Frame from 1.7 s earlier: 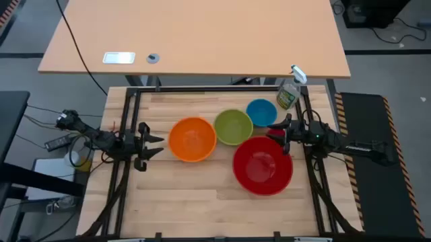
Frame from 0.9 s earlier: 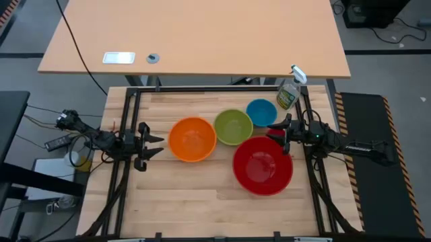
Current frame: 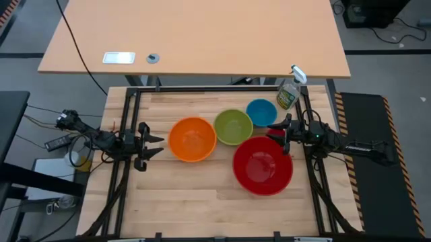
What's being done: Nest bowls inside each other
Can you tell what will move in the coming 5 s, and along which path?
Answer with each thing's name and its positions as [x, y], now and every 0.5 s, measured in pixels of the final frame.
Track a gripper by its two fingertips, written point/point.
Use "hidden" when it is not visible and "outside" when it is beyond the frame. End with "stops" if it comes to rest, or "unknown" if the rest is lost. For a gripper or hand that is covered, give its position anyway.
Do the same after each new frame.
orange bowl: [192, 139] [192, 139] [192, 139] [192, 139] [192, 139] [192, 139] [192, 139] [193, 141] [195, 144] [194, 149] [194, 154]
robot's left gripper: [164, 140]/[163, 148] [164, 140]/[163, 148] [163, 141]/[161, 149] [160, 133]/[159, 142] [158, 125]/[159, 134] [157, 121]/[159, 129] stops
robot's right gripper: [266, 134]/[267, 126] [266, 134]/[267, 126] [269, 125]/[270, 118] [272, 115]/[271, 106] [212, 119]/[212, 112] [207, 129]/[211, 121] [203, 121]/[208, 112] [204, 123]/[206, 118] [202, 124]/[202, 124] [195, 132]/[196, 132] [201, 130]/[202, 129]

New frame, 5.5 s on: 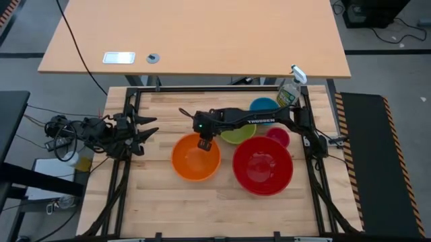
orange bowl: [196, 157] [196, 155] [198, 160] [215, 163] [243, 165] [256, 168] [257, 170] stops
robot's right gripper: [202, 135]/[204, 130] [202, 137]/[205, 132] [200, 139]/[200, 139] [214, 141]/[214, 141] [257, 140]/[257, 140] [266, 149]/[266, 149] [266, 154]/[268, 151] [260, 142]/[266, 137] [252, 126]/[258, 121] [250, 119]/[255, 115] [249, 118]/[250, 116]

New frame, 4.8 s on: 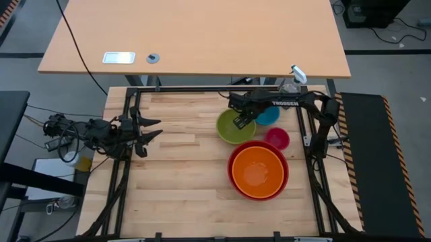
green bowl: [236, 126] [234, 128] [230, 128] [218, 139] [210, 149] [214, 158] [238, 162] [257, 166] [257, 175] stops
robot's right gripper: [248, 119]/[251, 116] [248, 117]/[248, 117] [243, 115]/[243, 115] [228, 124]/[228, 124] [220, 133]/[220, 133] [223, 139]/[223, 138] [246, 145]/[247, 144] [266, 150]/[267, 150] [264, 161]/[267, 157] [271, 146]/[279, 140] [272, 125]/[279, 122]

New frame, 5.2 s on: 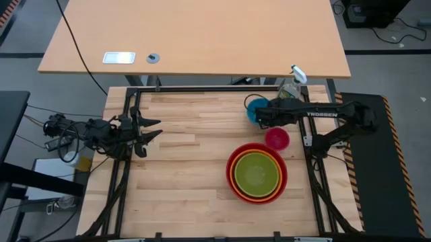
blue bowl: [262, 112] [262, 112] [259, 113] [251, 114] [246, 119] [242, 121] [243, 120] [246, 120] stops
robot's left gripper: [161, 122]/[162, 130] [161, 122]/[162, 131] [161, 122]/[162, 131] [161, 121]/[162, 130] [158, 115]/[161, 124] [160, 111]/[164, 120] [182, 108]/[185, 116] [198, 113]/[200, 119] [216, 115]/[218, 120] [226, 111]/[228, 115] [227, 110]/[231, 115]
robot's right gripper: [275, 120]/[282, 118] [273, 117]/[281, 116] [272, 115]/[275, 114] [264, 110]/[264, 110] [256, 114]/[257, 113] [252, 112]/[253, 111] [256, 111]/[257, 110] [254, 110]/[256, 109] [248, 112]/[251, 110] [256, 117]/[259, 115] [262, 120]/[265, 118]

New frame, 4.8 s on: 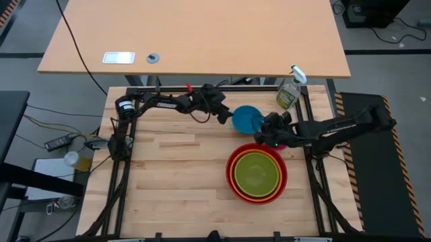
blue bowl: [247, 120] [247, 120] [247, 120] [245, 119] [244, 116] [246, 142] [252, 166] [254, 175] stops
robot's left gripper: [228, 109]/[232, 114] [221, 111]/[224, 117] [206, 115]/[207, 122] [197, 117]/[199, 124] [197, 117]/[198, 124] [184, 110]/[186, 118] [179, 118]/[178, 126] stops
robot's right gripper: [260, 121]/[263, 119] [260, 116]/[264, 114] [256, 116]/[262, 111] [256, 115]/[257, 114] [255, 109]/[255, 109] [244, 127]/[244, 126] [262, 151]/[262, 151] [261, 165]/[262, 165] [264, 167]/[268, 163] [270, 150]/[276, 145] [282, 139]/[288, 136]

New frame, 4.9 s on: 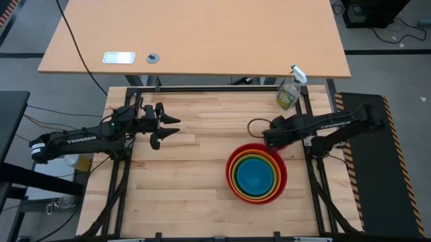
small pink bowl: [277, 138] [278, 138] [279, 137] [280, 136] [273, 140] [269, 143] stops
robot's right gripper: [279, 141]/[285, 137] [283, 136]/[292, 132] [279, 130]/[289, 127] [283, 129]/[293, 126] [281, 130]/[291, 127] [283, 132]/[293, 129] [283, 134]/[292, 131] [281, 128]/[290, 124] [271, 125]/[278, 119] [275, 130]/[280, 123] [273, 135]/[276, 127]

